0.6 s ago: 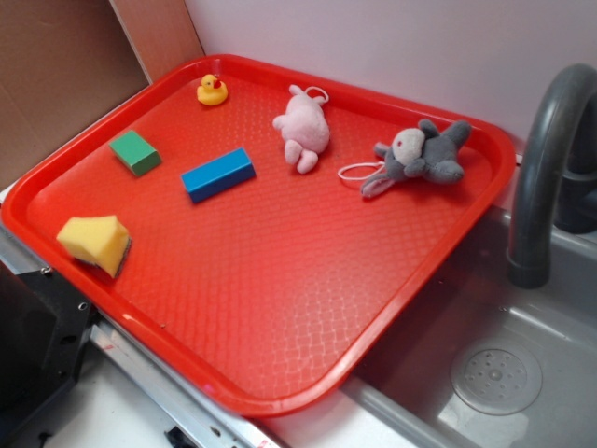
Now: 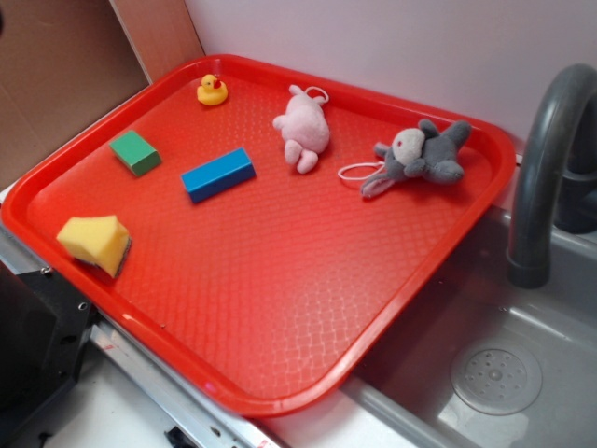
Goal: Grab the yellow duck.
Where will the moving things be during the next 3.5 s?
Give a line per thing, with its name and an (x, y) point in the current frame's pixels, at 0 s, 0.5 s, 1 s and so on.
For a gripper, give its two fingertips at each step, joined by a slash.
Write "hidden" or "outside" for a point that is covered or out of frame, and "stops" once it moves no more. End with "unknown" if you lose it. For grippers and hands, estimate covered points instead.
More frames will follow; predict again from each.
yellow rubber duck: (212, 91) (212, 91) (212, 91) (212, 91) (212, 91) (213, 86) (189, 84) (133, 66)
robot's right gripper: outside/(1, 23) outside (132, 18)/(205, 7) (137, 39)/(203, 30) (176, 80)/(234, 76) (199, 89)/(251, 86) (189, 92)/(225, 96) (147, 70)/(175, 93)

